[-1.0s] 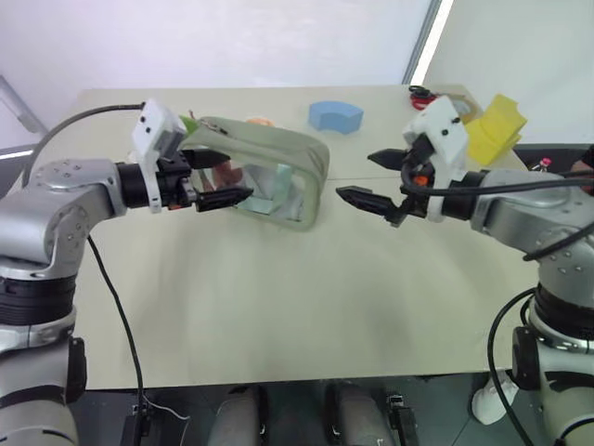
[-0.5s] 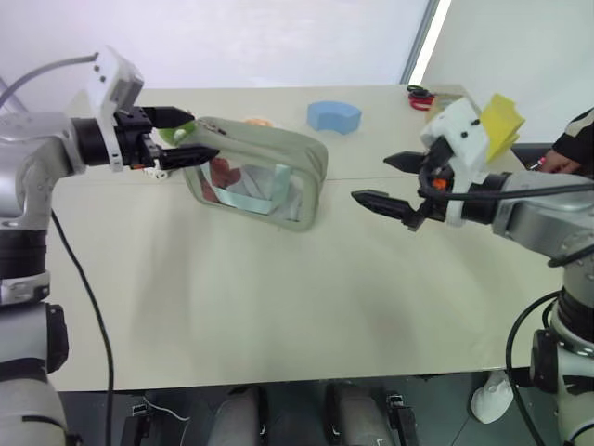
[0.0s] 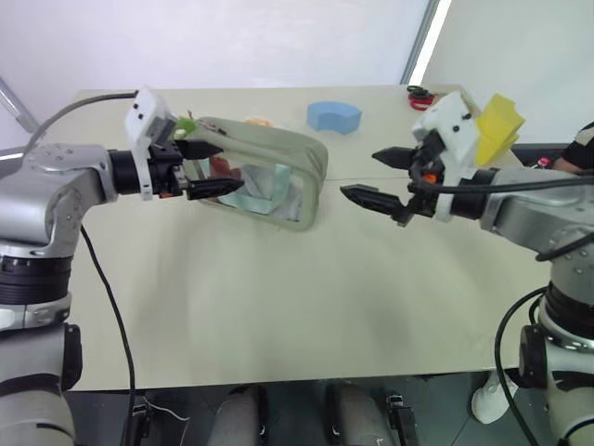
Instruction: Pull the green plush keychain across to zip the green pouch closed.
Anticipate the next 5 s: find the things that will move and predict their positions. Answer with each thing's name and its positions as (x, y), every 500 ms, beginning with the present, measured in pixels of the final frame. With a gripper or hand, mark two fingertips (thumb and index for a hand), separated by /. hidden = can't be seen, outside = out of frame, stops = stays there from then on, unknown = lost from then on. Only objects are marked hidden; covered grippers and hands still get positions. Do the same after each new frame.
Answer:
green pouch with clear window: (254, 172) (254, 172) (264, 175) (295, 187) (323, 198) (324, 198) (322, 198) (316, 201) (291, 207) (293, 208) (295, 205)
green plush keychain: (176, 129) (176, 129) (186, 134) (219, 151) (249, 163) (251, 160) (248, 161) (241, 172) (213, 198) (216, 193) (219, 183)
left gripper: (244, 183)/(224, 151) (211, 170)/(185, 141) (200, 166)/(170, 137) (208, 163)/(179, 135) (223, 160)/(196, 130) (231, 159)/(207, 129) (230, 160)/(206, 129) (228, 159)/(203, 128) (222, 156)/(195, 125) (225, 157)/(199, 125) (226, 158)/(200, 126)
right gripper: (340, 189)/(371, 155) (287, 177)/(312, 140) (277, 175)/(293, 148) (321, 188)/(329, 169) (333, 205)/(341, 178) (308, 192)/(315, 164) (305, 190)/(316, 153) (305, 203)/(313, 180) (282, 210)/(289, 198) (286, 203)/(294, 190) (286, 196)/(294, 183)
human hand: (551, 171)/(557, 179) (553, 184)/(563, 193) (543, 181)/(555, 191) (532, 172)/(542, 183) outside (586, 192)/(592, 199) (578, 190)/(584, 198) (532, 167)/(545, 179) (506, 150)/(515, 162) (544, 169)/(555, 180) (548, 172)/(559, 183)

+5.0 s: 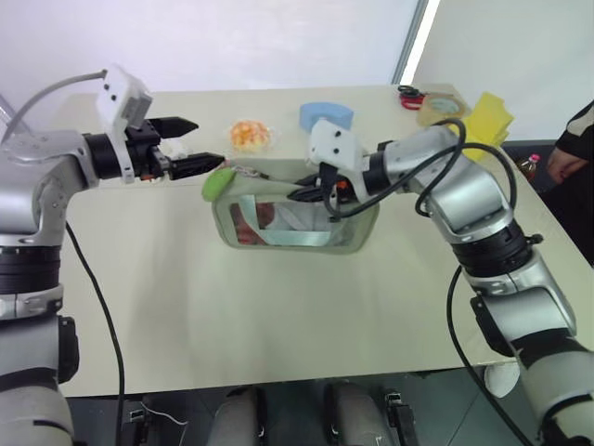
green plush keychain: (219, 183) (221, 179) (224, 180) (223, 172) (238, 161) (280, 162) (291, 164) (291, 168) (292, 169) (312, 161) (389, 125)
left gripper: (226, 158)/(200, 126) (203, 130)/(175, 98) (203, 184)/(181, 149) (219, 184)/(206, 161) (243, 172)/(235, 158) (283, 180)/(271, 149) (233, 201)/(219, 166) (237, 186)/(228, 177) (235, 190)/(226, 180) stops
right gripper: (286, 196)/(294, 183) (340, 190)/(345, 161) (338, 205)/(346, 187) (336, 201)/(346, 190) (333, 200)/(342, 189) (329, 200)/(339, 189) (332, 198)/(342, 187) (332, 201)/(341, 188) (303, 189)/(309, 144) (308, 172)/(314, 151) (386, 126)/(394, 114)
human hand: (548, 172)/(559, 183) outside (543, 173)/(548, 183) (541, 175)/(548, 186) (538, 175)/(545, 186) (535, 173)/(542, 182) (539, 175)/(546, 184) (538, 174)/(546, 185) (548, 166)/(560, 177) (536, 178)/(546, 188) outside

